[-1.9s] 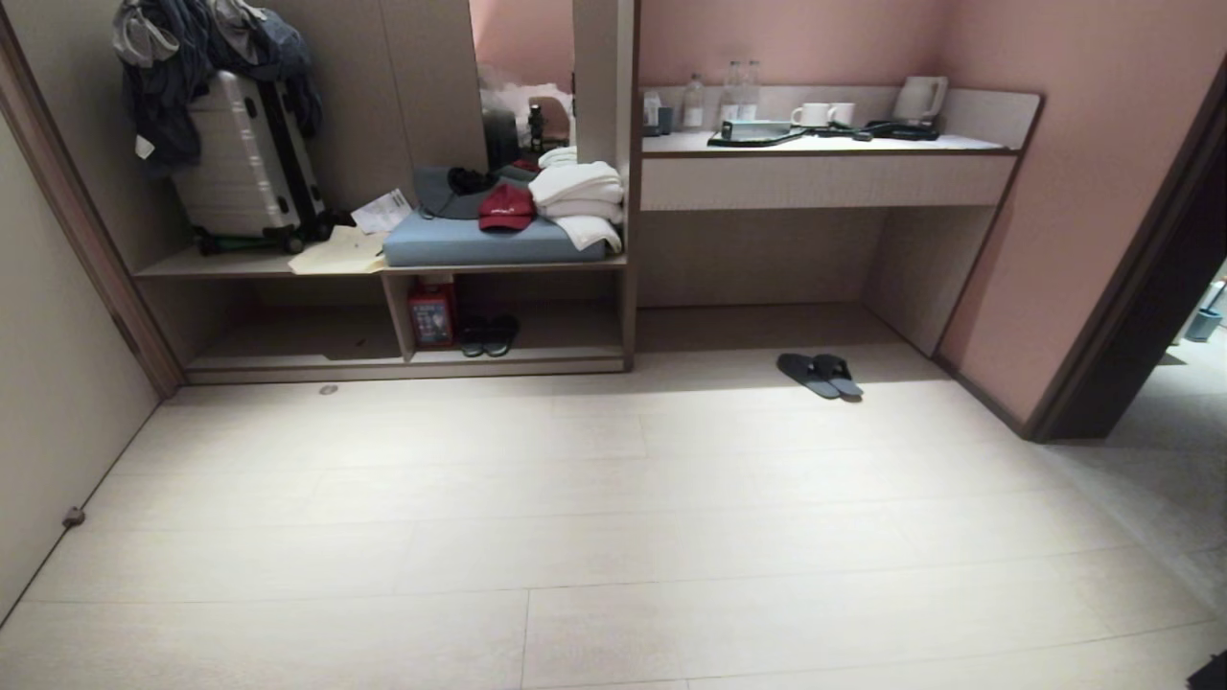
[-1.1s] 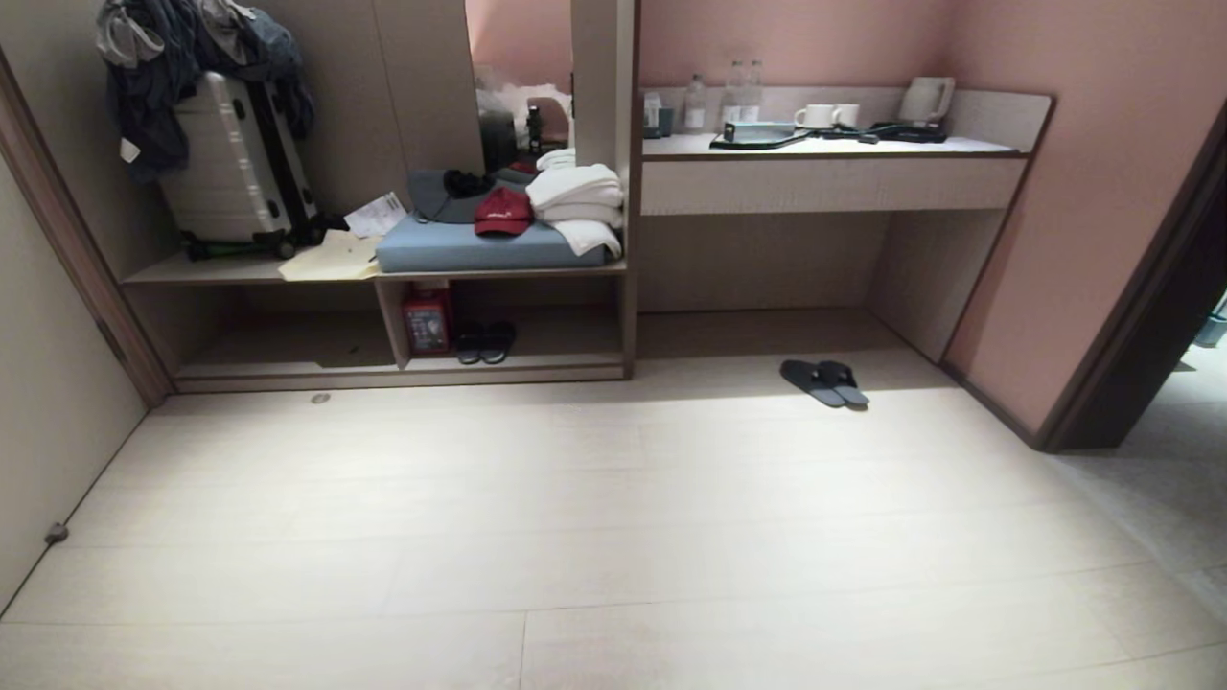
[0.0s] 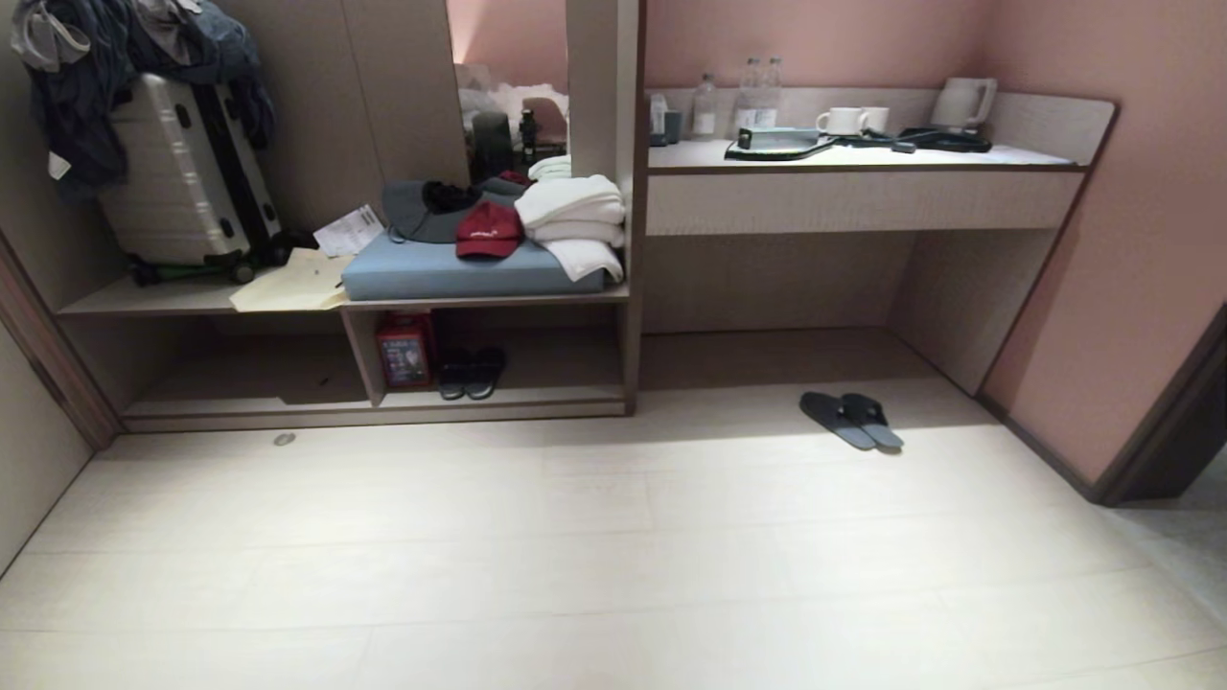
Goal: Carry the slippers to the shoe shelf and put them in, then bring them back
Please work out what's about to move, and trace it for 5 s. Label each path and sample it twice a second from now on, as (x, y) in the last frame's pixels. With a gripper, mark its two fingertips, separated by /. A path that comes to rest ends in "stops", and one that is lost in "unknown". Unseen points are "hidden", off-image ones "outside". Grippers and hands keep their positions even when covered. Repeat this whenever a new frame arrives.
dark gray slipper: (838, 420) (852, 442) (867, 465) (885, 493) (904, 521) (926, 556) (942, 581) (957, 602) (939, 607) (896, 611) (852, 614)
dark gray slipper: (870, 422) (888, 444) (905, 467) (927, 495) (950, 525) (975, 560) (993, 585) (1009, 606) (991, 611) (948, 616) (905, 619)

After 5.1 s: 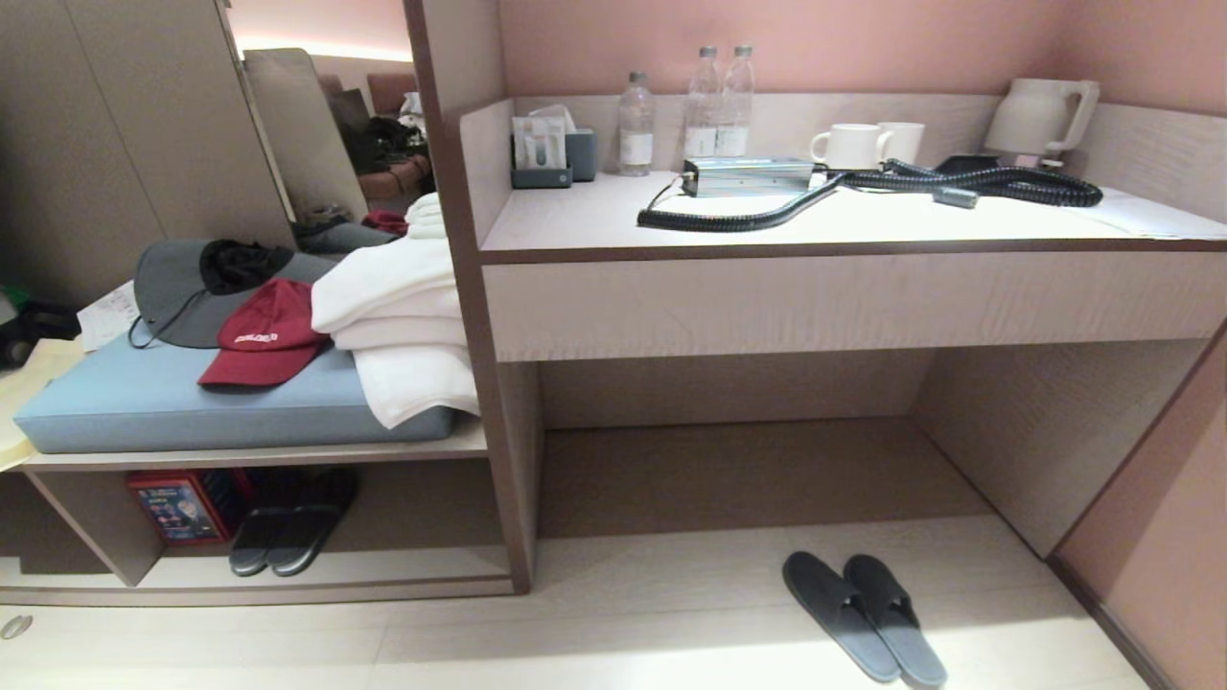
dark gray slipper: (840, 615) (795, 619) (753, 621) (743, 616) (745, 594) (747, 566) (750, 538) (753, 510) (759, 483) (767, 457) (774, 431)
dark gray slipper: (893, 619) (848, 623) (805, 624) (796, 622) (799, 602) (802, 574) (807, 546) (812, 518) (820, 494) (830, 468) (842, 443)

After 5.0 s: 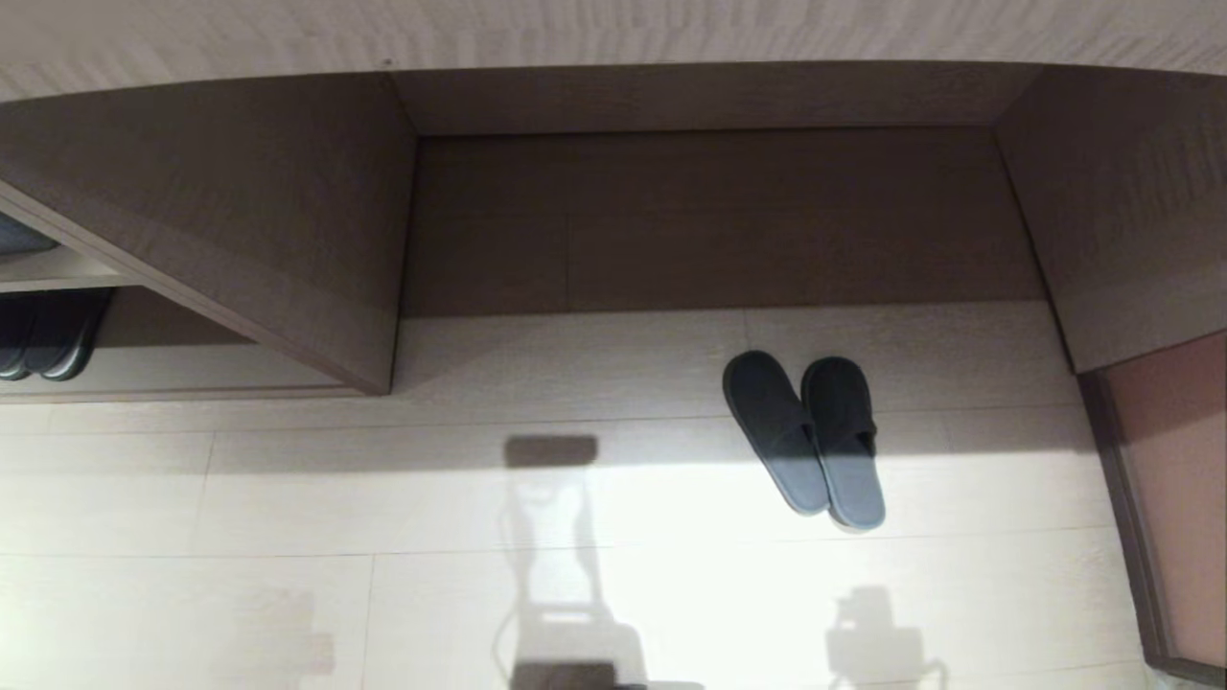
dark gray slipper: (774, 431) (789, 405) (803, 378) (821, 351) (846, 324) (875, 299) stops
dark gray slipper: (842, 443) (863, 417) (885, 391) (911, 365) (945, 339) (984, 318) (987, 314) stops
robot's right gripper: outside outside outside outside outside outside outside (999, 416)/(1016, 412) (914, 387)/(979, 371) (905, 346)/(993, 329) (889, 301)/(981, 290)

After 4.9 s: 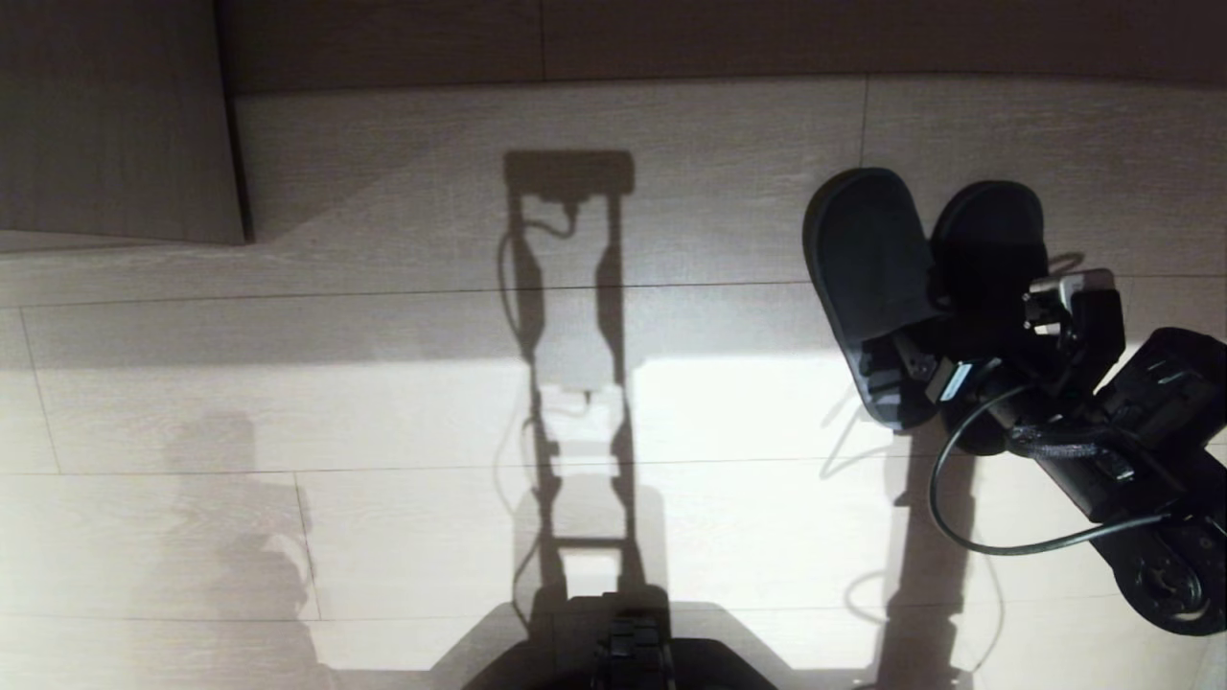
dark gray slipper: (878, 295) (871, 289) (872, 286) (918, 288) (964, 290) (1001, 291) hidden hidden hidden (1194, 653) (1193, 652)
dark gray slipper: (987, 314) (980, 291) (980, 289) (1023, 287) (1066, 285) (1100, 284) hidden hidden hidden hidden hidden
robot's right gripper: (893, 318)/(984, 305) (875, 284)/(967, 273) (872, 273)/(953, 264) (901, 261)/(916, 259) (929, 254)/(932, 254) (1058, 262)/(1062, 261) outside outside outside outside outside

